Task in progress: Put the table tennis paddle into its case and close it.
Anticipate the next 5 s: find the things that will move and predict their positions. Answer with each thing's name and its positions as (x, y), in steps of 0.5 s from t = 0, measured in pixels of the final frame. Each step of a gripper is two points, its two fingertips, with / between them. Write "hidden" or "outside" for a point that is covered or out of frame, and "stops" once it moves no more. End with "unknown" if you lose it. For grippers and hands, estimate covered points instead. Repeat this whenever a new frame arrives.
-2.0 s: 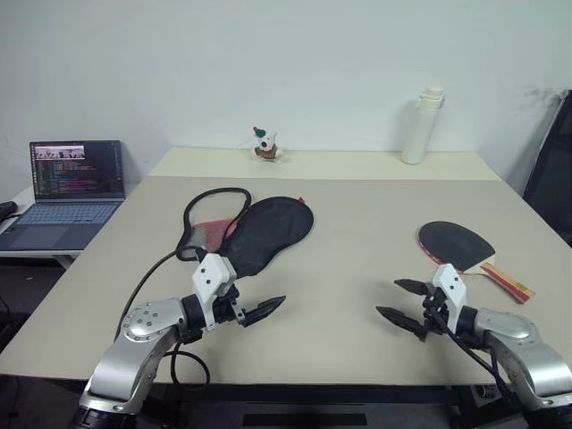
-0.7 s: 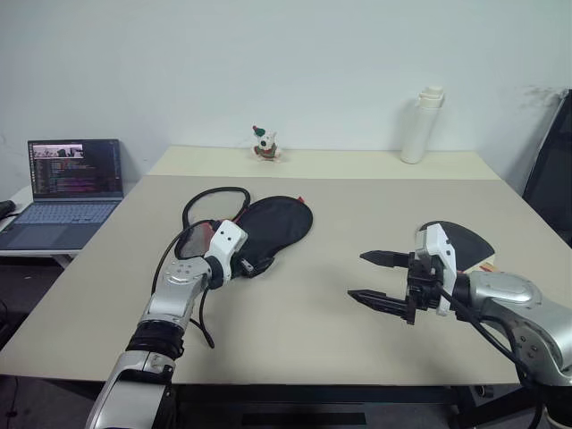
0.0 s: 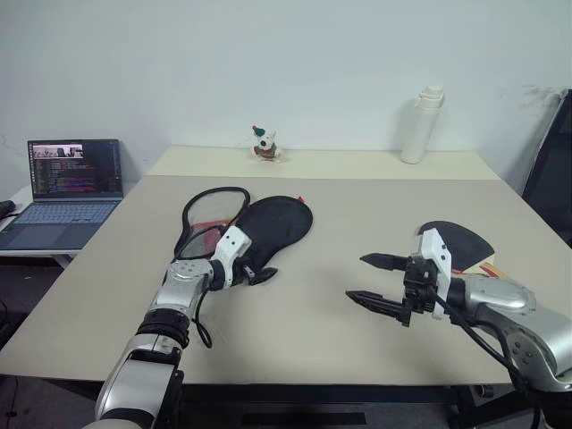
black and red paddle case: (243, 230) (245, 230) (269, 232) (294, 234) (308, 235) (308, 234) (308, 239) (307, 244) (311, 250) (335, 251) (335, 250)
table tennis paddle: (467, 255) (469, 256) (468, 255) (466, 254) (465, 254) (467, 254) (463, 252) (460, 251) (458, 249) stops
green ring zipper pull: hidden hidden hidden hidden (277, 214) (278, 214) (276, 215) (275, 216) (277, 218) (297, 223) (297, 223)
left gripper: (278, 270)/(263, 257) (279, 268)/(270, 263) (301, 273)/(290, 266) (323, 278)/(310, 269) (313, 277)/(299, 265) (249, 256)/(236, 236) (253, 264)/(241, 242) (258, 272)/(246, 249) (265, 280)/(253, 256) (279, 282)/(269, 256) (283, 283)/(274, 256)
right gripper: (345, 292)/(359, 258) (345, 292)/(359, 258) (355, 286)/(370, 253) (364, 279)/(381, 249) (365, 265)/(386, 243) (335, 256)/(357, 245) (334, 265)/(350, 256) (333, 274)/(343, 268) (340, 284)/(342, 281) (377, 281)/(380, 278) (374, 273)/(378, 270)

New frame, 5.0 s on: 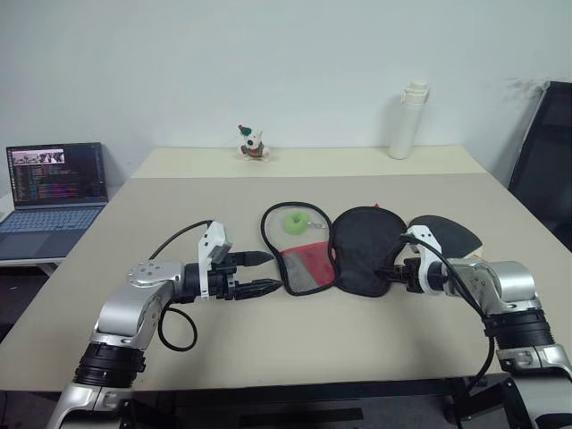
black and red paddle case: (335, 250) (336, 250) (334, 250) (334, 250) (333, 250) (325, 252) (321, 252) (324, 251) (329, 250) stops
table tennis paddle: (456, 248) (458, 249) (456, 248) (455, 248) (452, 248) (441, 247) (435, 245) (411, 238) (382, 229) (353, 221) (359, 234)
green ring zipper pull: (297, 223) (298, 223) (296, 223) (296, 223) (296, 223) (289, 226) (285, 227) (288, 225) (292, 223) stops
left gripper: (283, 283)/(274, 256) (300, 277)/(290, 250) (323, 274)/(316, 242) (327, 277)/(321, 245) (328, 277)/(322, 245) (327, 276)/(321, 245) (329, 276)/(322, 245) (317, 275)/(309, 245) (302, 274)/(293, 245) (288, 273)/(277, 246) (290, 272)/(279, 245)
right gripper: (374, 273)/(378, 270) (435, 262)/(463, 248) (458, 266)/(483, 253) (462, 271)/(485, 260) (466, 277)/(472, 273) (453, 275)/(459, 272) (440, 267)/(447, 265) (414, 261)/(421, 258) (383, 254)/(391, 252) (351, 248)/(360, 245) (356, 261)/(365, 258)

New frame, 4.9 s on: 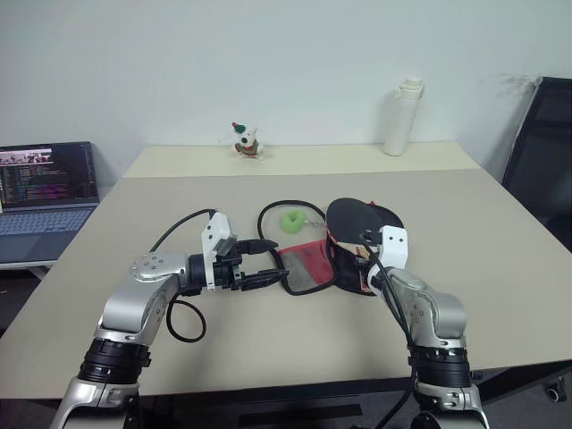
black and red paddle case: (331, 248) (332, 248) (333, 249) (333, 249) (333, 249) (352, 245) (359, 246) (365, 247) (363, 247) (359, 246) (346, 246)
table tennis paddle: (357, 233) (365, 236) (367, 241) (368, 242) (369, 242) (376, 242) (373, 242) (370, 242) (366, 242) (362, 242) (348, 243)
left gripper: (290, 272)/(279, 245) (290, 272)/(279, 245) (290, 273)/(280, 246) (265, 255)/(251, 237) (262, 248)/(259, 246) (303, 222)/(300, 220) (307, 223)/(305, 221) (311, 224)/(309, 222) (293, 226)/(292, 224) (282, 230)/(280, 229) (271, 254)/(269, 252)
right gripper: (355, 261)/(364, 257) (360, 263)/(369, 259) (346, 255)/(374, 251) (333, 257)/(359, 239) (345, 252)/(370, 232) (378, 256)/(403, 239) (385, 251)/(412, 240) (392, 246)/(420, 241) (381, 254)/(406, 251) (370, 261)/(383, 258) (351, 262)/(356, 259)

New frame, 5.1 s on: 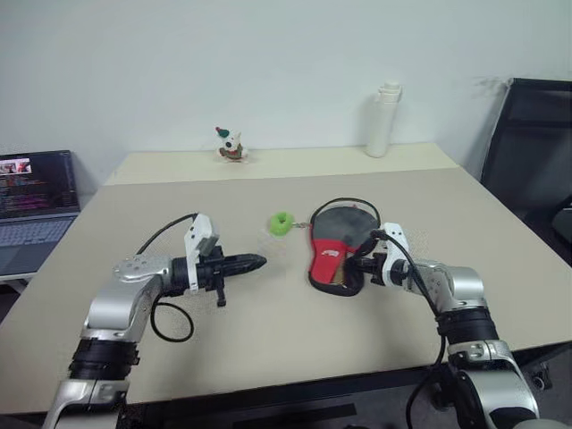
black and red paddle case: (342, 246) (309, 271) (311, 298) (315, 302) stops
table tennis paddle: (344, 244) (311, 265) (313, 289) (316, 291) stops
green ring zipper pull: (281, 223) (273, 226) (271, 244) (270, 247) (270, 250) (270, 251) (271, 250) (272, 249) (273, 245) (274, 242) (284, 229)
left gripper: (267, 261)/(265, 258) (265, 284)/(264, 282) (263, 305)/(262, 302) (262, 302)/(261, 299) (261, 298)/(260, 296) (265, 280)/(258, 274) (274, 264)/(258, 253) (279, 257)/(261, 244) (278, 252)/(266, 243) (277, 248)/(271, 242) (287, 234)/(284, 230)
right gripper: (346, 262)/(350, 259) (316, 288)/(320, 285) (321, 317)/(324, 314) (329, 312)/(341, 301) (338, 306)/(358, 289) (332, 291)/(352, 272) (316, 282)/(337, 261) (305, 283)/(327, 261) (299, 290)/(321, 271) (294, 297)/(315, 280) (289, 302)/(311, 287)

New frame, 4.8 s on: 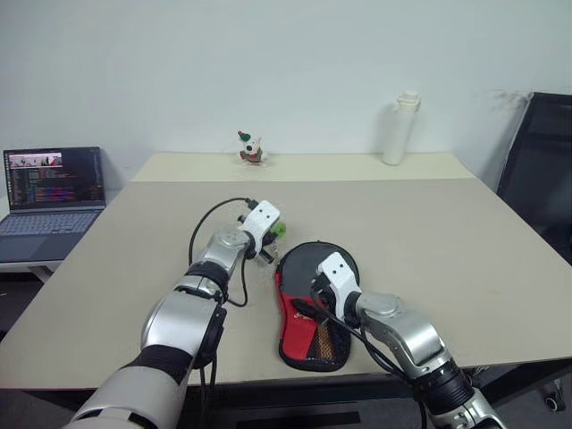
green ring zipper pull: (274, 230) (299, 228) hidden hidden (349, 241) (347, 241) (350, 242) stops
left gripper: (277, 235)/(273, 231) (302, 232)/(299, 228) (335, 237)/(332, 234) (359, 242)/(355, 239) (349, 240)/(340, 231) (324, 246)/(309, 233) (301, 267)/(288, 251) (300, 284)/(288, 263) (324, 292)/(313, 267) stops
right gripper: (290, 300)/(312, 285) (287, 305)/(310, 289) (285, 312)/(309, 295) (286, 314)/(309, 296) (282, 314)/(306, 296) (289, 319)/(311, 301) (305, 329)/(326, 311) (325, 309)/(346, 292) (345, 249)/(370, 238) (345, 238)/(364, 229) (348, 243)/(358, 236)

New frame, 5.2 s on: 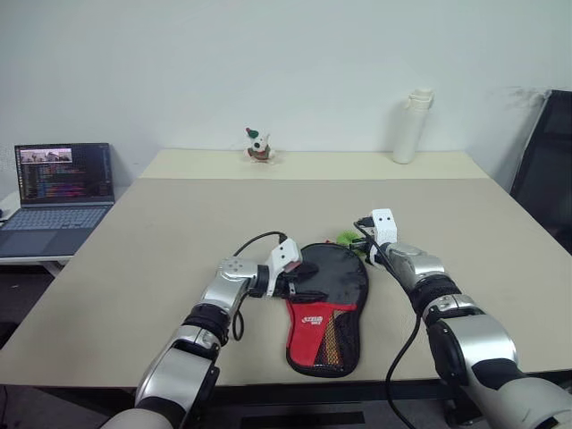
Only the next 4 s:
black and red paddle case: (325, 307) (333, 307) (338, 309) (342, 311) (342, 311) (342, 311) (339, 311) (330, 309) (330, 309)
table tennis paddle: (328, 296) (335, 297) (341, 298) (345, 300) (345, 300) (345, 300) (341, 300) (333, 298) (333, 298)
green ring zipper pull: (352, 243) (387, 249) (398, 316) (404, 368) (391, 409) (368, 408) (349, 399) (346, 396) (350, 398)
left gripper: (329, 296)/(319, 268) (335, 298)/(325, 270) (341, 299)/(332, 272) (346, 301)/(338, 273) (347, 301)/(338, 273) (347, 301)/(338, 273) (343, 305)/(335, 277) (283, 302)/(273, 274) (276, 283)/(258, 256)
right gripper: (349, 245)/(356, 240) (385, 252)/(389, 247) (390, 315)/(396, 312) (389, 369)/(395, 362) (377, 412)/(387, 399) (366, 416)/(371, 392) (379, 301)/(389, 283) (373, 253)/(384, 240) (382, 255)/(392, 241)

